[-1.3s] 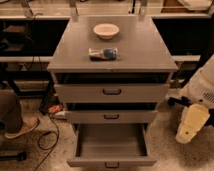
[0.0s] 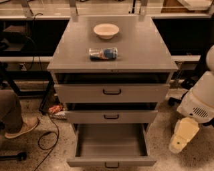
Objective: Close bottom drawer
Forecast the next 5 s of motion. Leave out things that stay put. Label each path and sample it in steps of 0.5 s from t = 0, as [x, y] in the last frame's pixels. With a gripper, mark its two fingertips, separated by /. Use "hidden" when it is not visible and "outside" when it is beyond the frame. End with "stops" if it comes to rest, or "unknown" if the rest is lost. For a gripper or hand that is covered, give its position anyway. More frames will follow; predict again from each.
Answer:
robot gripper with yellow fingers: [174, 151]/[173, 144] [161, 163]/[160, 157] [155, 167]/[154, 162] [151, 168]/[150, 163] [145, 169]/[145, 165] [140, 170]/[139, 167] [140, 169]/[139, 165] [141, 168]/[140, 164] [142, 170]/[141, 167] [140, 170]/[139, 167] [136, 168]/[135, 165]

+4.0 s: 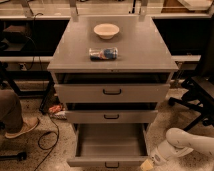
grey drawer with black handle: [111, 146] [111, 146] [111, 146] [111, 146] [111, 145] [111, 144] [111, 143] [111, 141] [111, 141] [111, 140] [111, 138]
robot gripper with yellow fingers: [142, 170]/[141, 167] [140, 170]/[139, 167] [136, 168]/[135, 165] [136, 167]/[135, 164] [136, 166]/[135, 163] [136, 165]/[135, 162] [136, 163]/[134, 160] [133, 160]/[132, 156] [133, 160]/[132, 156] [132, 158]/[131, 154] [132, 156]/[131, 152]

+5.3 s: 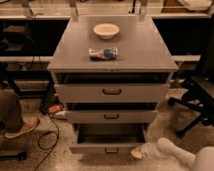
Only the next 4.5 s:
grey drawer with black handle: [111, 138] [111, 135] [110, 133] [110, 132] stops
robot gripper with yellow fingers: [132, 155]/[131, 152] [133, 150]/[131, 146] [131, 144]/[130, 141] [130, 140]/[129, 137] [130, 138]/[129, 135] [130, 138]/[129, 135] [130, 138]/[129, 135] [130, 138]/[129, 135] [130, 138]/[129, 135] [134, 144]/[133, 140]

